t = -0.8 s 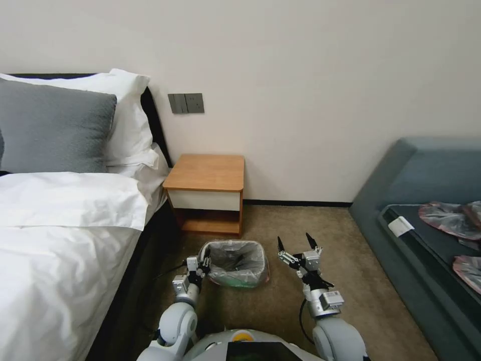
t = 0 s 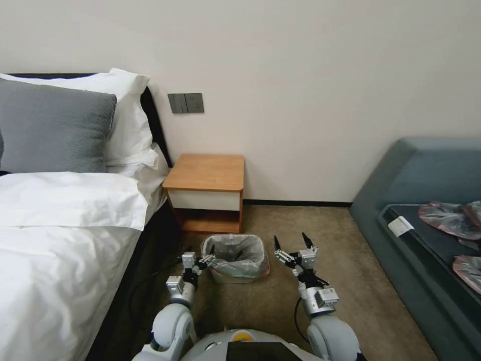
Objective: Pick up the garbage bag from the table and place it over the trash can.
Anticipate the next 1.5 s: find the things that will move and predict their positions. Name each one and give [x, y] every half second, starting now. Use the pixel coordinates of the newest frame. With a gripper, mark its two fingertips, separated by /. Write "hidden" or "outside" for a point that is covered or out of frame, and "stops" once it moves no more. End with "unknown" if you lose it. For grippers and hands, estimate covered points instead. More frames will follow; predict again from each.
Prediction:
robot's left gripper: [193, 247]/[215, 246] [176, 237]/[202, 237] [174, 244]/[201, 244] [175, 245]/[202, 245]
robot's right gripper: [302, 234]/[275, 237] [312, 238]/[285, 238] [324, 242]/[297, 241] [324, 242]/[296, 241]

